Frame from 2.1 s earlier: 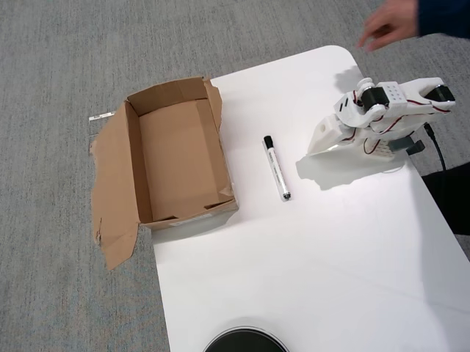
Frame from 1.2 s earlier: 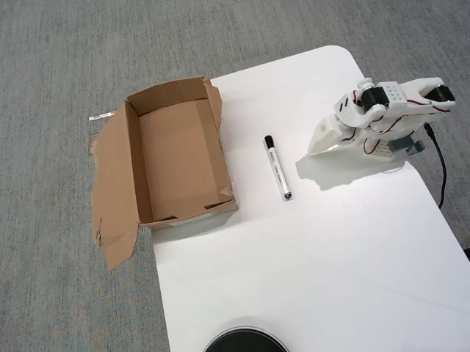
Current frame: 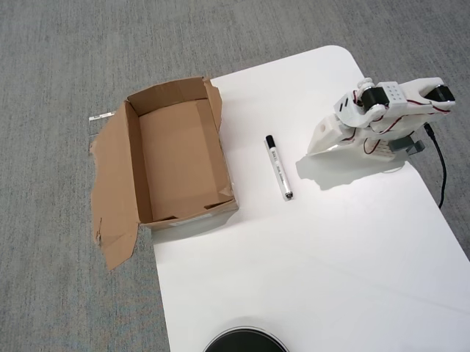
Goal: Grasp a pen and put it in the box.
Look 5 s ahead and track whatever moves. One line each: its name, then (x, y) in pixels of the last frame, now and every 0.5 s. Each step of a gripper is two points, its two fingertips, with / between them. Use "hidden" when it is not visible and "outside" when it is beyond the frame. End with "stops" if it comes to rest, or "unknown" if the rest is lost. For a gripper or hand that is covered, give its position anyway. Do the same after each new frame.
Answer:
gripper: (310, 150)/(311, 150) (310, 150)/(311, 150) (310, 150)/(311, 150) (310, 150)/(311, 150) (310, 150)/(311, 150) (306, 146)/(306, 146) (304, 137)/(304, 137) (293, 132)/(293, 132) (290, 143)/(290, 143) (290, 146)/(291, 146) (291, 150)/(306, 147)

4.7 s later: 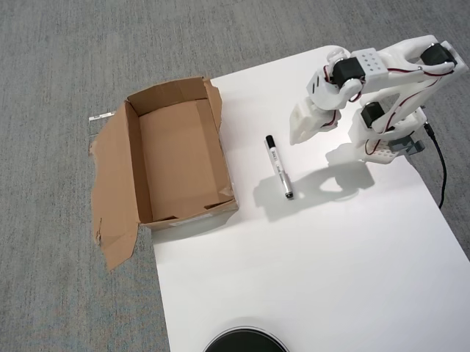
white marker pen with black cap: (279, 167) (279, 167) (279, 167) (279, 167) (279, 167) (281, 167) (273, 169) (267, 170) stops
gripper: (290, 145)/(290, 145) (291, 150)/(308, 147) (285, 155)/(302, 151) (274, 163)/(290, 160) (273, 165)/(289, 162) (276, 167)/(292, 163) (264, 172)/(280, 169) (265, 174)/(281, 171) (265, 175)/(281, 172) (266, 176)/(269, 175) (266, 177)/(270, 176)

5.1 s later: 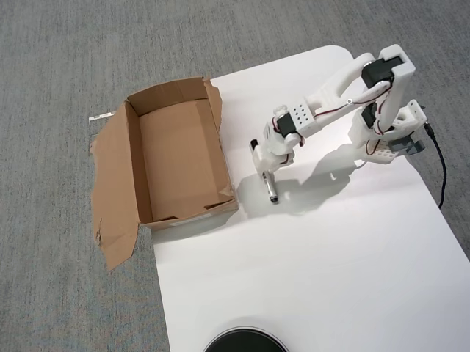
white marker pen with black cap: (264, 172) (257, 166) (250, 155) (229, 132) (204, 126) (198, 142) (202, 149) (164, 172) (151, 178) stops
gripper: (265, 177)/(269, 176) (254, 173)/(258, 172) (244, 159)/(247, 160) (223, 131)/(226, 133) (191, 122)/(194, 124) (192, 145)/(196, 146) (197, 153)/(200, 154) (196, 154)/(206, 155) (199, 146)/(209, 149) (244, 125)/(254, 128) (288, 122)/(296, 125)

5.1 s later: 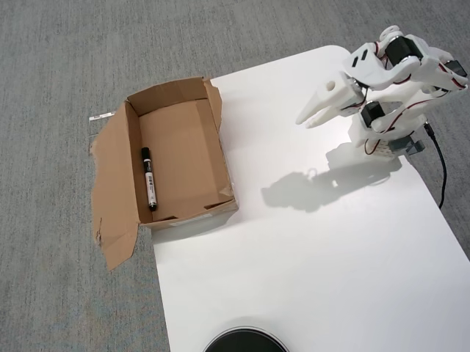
gripper: (293, 125)/(300, 128) (301, 137)/(308, 139) (304, 151)/(311, 152) (308, 158)/(315, 157) (311, 159)/(316, 159) stops

